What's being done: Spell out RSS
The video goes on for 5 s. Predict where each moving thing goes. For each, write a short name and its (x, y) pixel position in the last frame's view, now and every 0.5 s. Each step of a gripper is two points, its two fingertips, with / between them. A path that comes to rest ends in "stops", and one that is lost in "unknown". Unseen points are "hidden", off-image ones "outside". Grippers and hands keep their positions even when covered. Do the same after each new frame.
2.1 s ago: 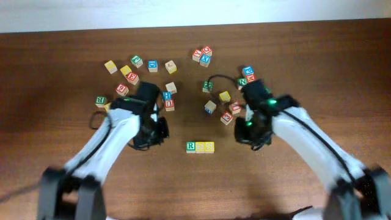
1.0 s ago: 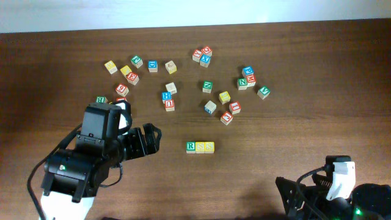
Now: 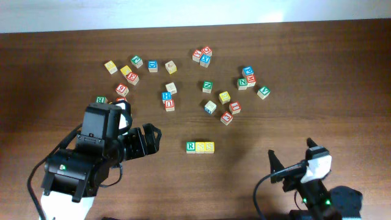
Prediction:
left gripper: (127, 105)/(159, 131) (127, 105)/(159, 131) (127, 105)/(159, 131) (127, 105)/(159, 131) (127, 105)/(159, 131) (127, 106)/(159, 132) (127, 106)/(159, 133) (129, 111)/(157, 137) (115, 136)/(154, 145) (100, 139)/(138, 139) (87, 142)/(126, 135)
right gripper: (270, 150)/(309, 138) (267, 141)/(305, 129) (270, 137)/(308, 128) (273, 134)/(312, 128) (277, 131)/(316, 128) stops

